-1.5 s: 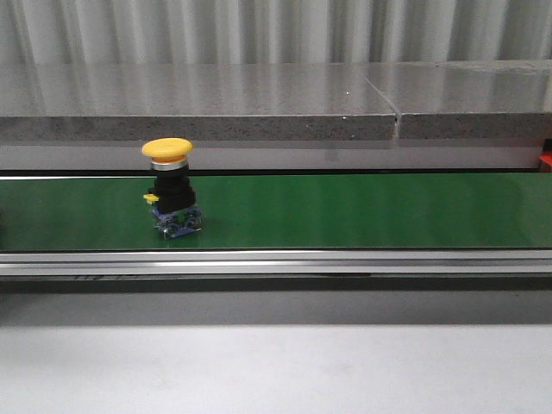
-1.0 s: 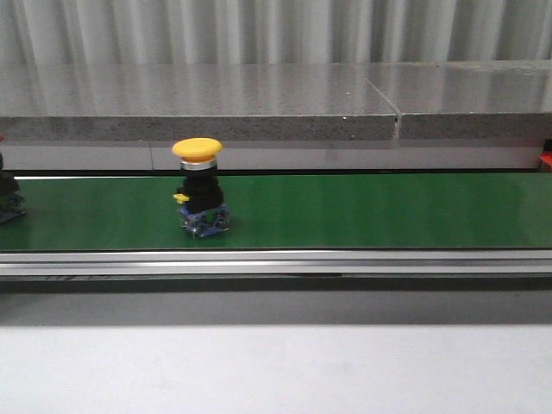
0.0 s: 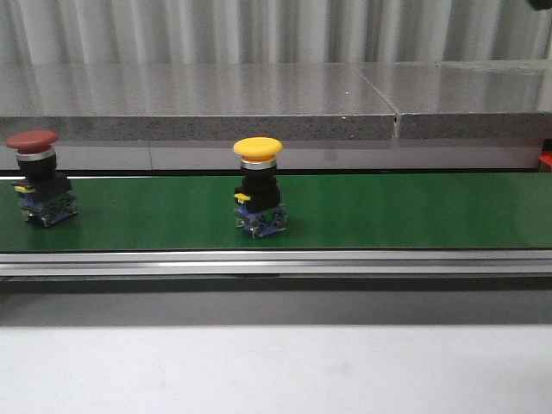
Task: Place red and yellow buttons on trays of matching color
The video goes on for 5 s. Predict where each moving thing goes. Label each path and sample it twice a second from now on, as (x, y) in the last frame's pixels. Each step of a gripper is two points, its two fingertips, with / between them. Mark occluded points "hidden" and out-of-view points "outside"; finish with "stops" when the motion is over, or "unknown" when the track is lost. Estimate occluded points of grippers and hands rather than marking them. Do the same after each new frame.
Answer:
yellow push button: (260, 188) (287, 188) (314, 187) (345, 173) (387, 104) (412, 62) hidden hidden hidden hidden hidden
red push button: (41, 178) (69, 178) (96, 178) (123, 178) (150, 177) (177, 177) (204, 177) (231, 176) (258, 176) (286, 176) (316, 176)
robot's right gripper: outside (359, 55)/(419, 57) (315, 142)/(367, 136) (309, 169)/(340, 164) (319, 101)/(353, 100) outside/(497, 1) outside outside stops

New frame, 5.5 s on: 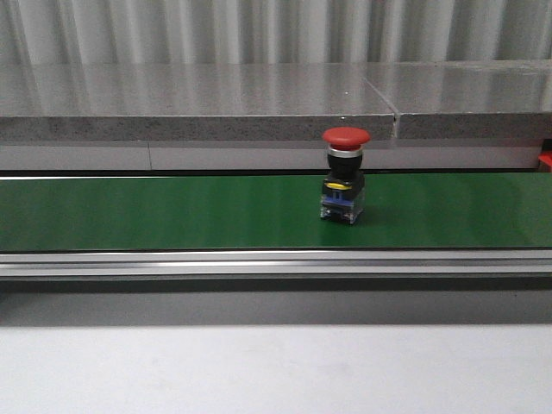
red push button: (344, 175) (373, 175) (402, 174) (430, 174) (458, 174) (475, 174) hidden hidden hidden hidden hidden
robot's right gripper: outside outside outside outside (478, 162)/(532, 158) (455, 151)/(487, 150) outside outside outside outside outside

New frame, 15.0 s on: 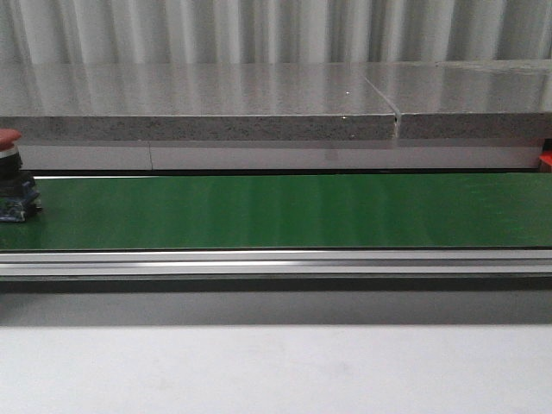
red push button: (9, 176) (36, 175) (66, 175) (92, 175) (120, 175) (151, 174) (178, 174) (205, 174) (233, 173) (264, 173) (296, 173)
yellow push button: hidden hidden hidden hidden hidden hidden hidden hidden (8, 179) (29, 179) (59, 178)
robot's right gripper: outside outside outside outside outside outside outside outside outside outside (428, 33)/(489, 36)

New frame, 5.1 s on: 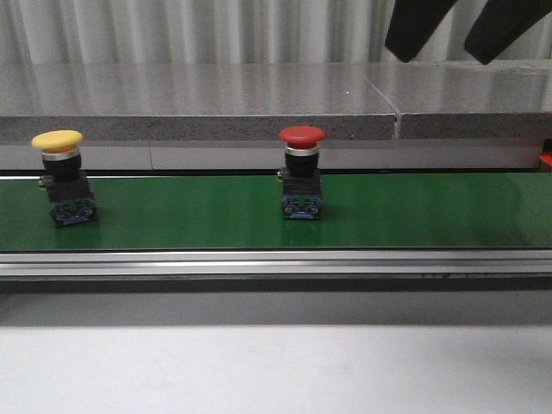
red push button: (302, 173) (324, 169) (346, 166) (367, 162) hidden hidden hidden hidden hidden hidden hidden
yellow push button: (66, 178) (94, 177) (122, 177) (150, 177) (178, 177) (207, 177) (235, 177) (263, 176) (291, 176) (319, 176) (336, 175)
robot's right gripper: (409, 43)/(471, 46) (357, 97)/(412, 96) (339, 149)/(386, 144) (346, 137)/(375, 133) (454, 54)/(491, 57) outside outside outside outside outside outside

